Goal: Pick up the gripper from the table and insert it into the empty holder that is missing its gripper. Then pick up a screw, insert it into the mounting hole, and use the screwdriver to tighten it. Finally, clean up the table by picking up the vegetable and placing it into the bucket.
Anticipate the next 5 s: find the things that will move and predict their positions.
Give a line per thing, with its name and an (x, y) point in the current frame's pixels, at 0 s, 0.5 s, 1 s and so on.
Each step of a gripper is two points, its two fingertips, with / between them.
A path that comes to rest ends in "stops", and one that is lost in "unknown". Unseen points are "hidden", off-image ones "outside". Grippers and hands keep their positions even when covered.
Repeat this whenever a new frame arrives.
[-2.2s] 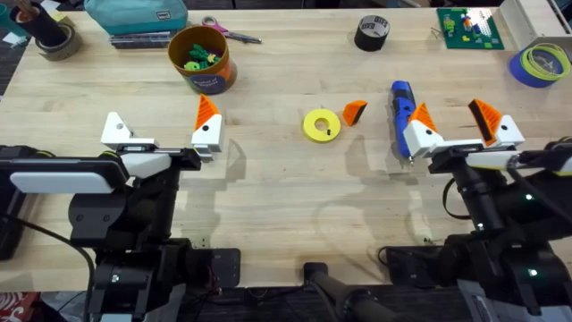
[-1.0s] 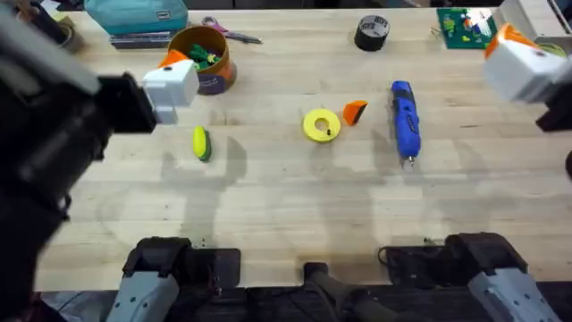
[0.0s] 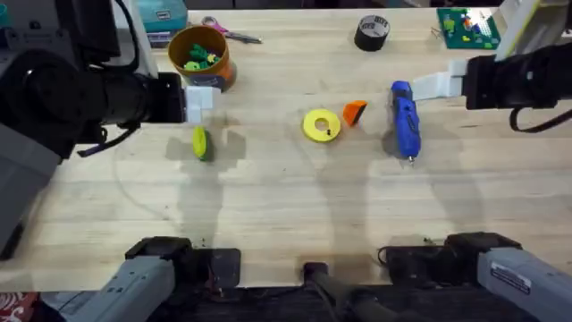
left gripper: (93, 98)/(206, 98) (114, 137)/(215, 126) (148, 145)/(225, 136) (163, 136)/(217, 132) (172, 124)/(206, 126) (168, 103)/(191, 108) (146, 68)/(172, 73) (79, 72)/(200, 69) (71, 60)/(203, 63) (59, 36)/(206, 48) (55, 18)/(204, 34)

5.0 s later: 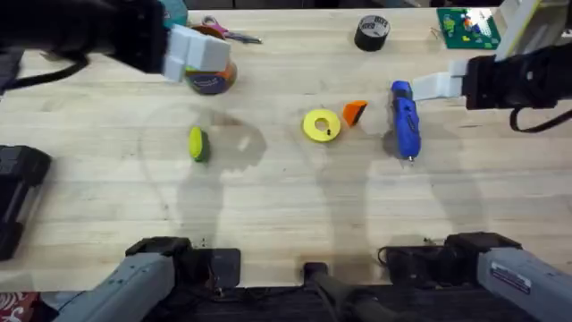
left gripper: (55, 18)/(204, 34) (84, 4)/(218, 48) (123, 50)/(238, 72) (163, 79)/(260, 110) (196, 102)/(277, 145) (220, 118)/(287, 173) (243, 134)/(298, 201) stops
right gripper: (426, 93)/(538, 89) (426, 93)/(538, 89) (426, 93)/(538, 89) (426, 93)/(538, 89) (426, 93)/(538, 89) (426, 93)/(538, 89) (426, 93)/(538, 89) (426, 93)/(538, 89) (426, 93)/(538, 89) (415, 96)/(522, 89) (381, 102)/(466, 79)

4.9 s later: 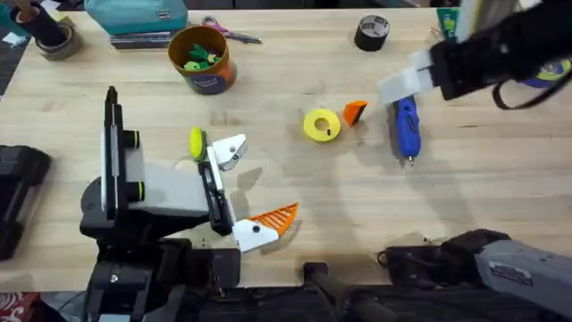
orange gripper finger piece: (355, 113) (355, 113) (355, 113) (355, 113) (355, 113) (355, 113) (356, 113) (364, 97) (371, 55) (340, 40) (304, 61)
right gripper: (388, 101)/(478, 79) (355, 107)/(418, 82) (349, 114)/(407, 92) (343, 121)/(396, 101) (338, 128)/(384, 110) (344, 122)/(377, 110) (350, 116)/(369, 111) (361, 96)/(373, 95) (370, 51)/(381, 55) (342, 35)/(351, 44) (311, 60)/(318, 68)

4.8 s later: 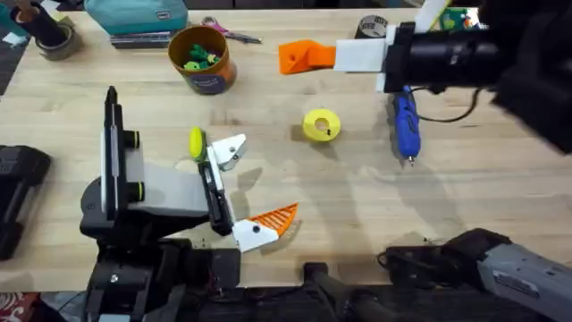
orange gripper finger piece: (302, 56) (307, 68) (301, 115) (307, 126) (292, 127) (285, 134) (278, 140) (270, 149) (265, 154) stops
right gripper: (307, 55)/(316, 62) (316, 68)/(323, 77) (313, 112)/(318, 120) (318, 122)/(324, 130) (303, 122)/(309, 131) (295, 129)/(302, 138) (287, 135)/(294, 146) (278, 145)/(285, 155) (274, 150)/(281, 160) stops

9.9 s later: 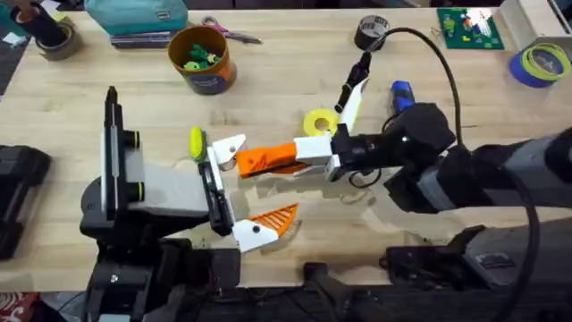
orange gripper finger piece: (258, 161) (258, 160) (257, 158) (256, 157) (255, 157) (252, 156) (246, 152) stops
right gripper: (265, 157)/(273, 167) (265, 156)/(273, 166) (264, 153)/(271, 165) (263, 153)/(270, 165) (262, 153)/(269, 165) (259, 152)/(267, 164) (253, 147)/(261, 158) (252, 147)/(260, 158) (249, 147)/(257, 158) (246, 146)/(254, 158) (245, 145)/(253, 157)

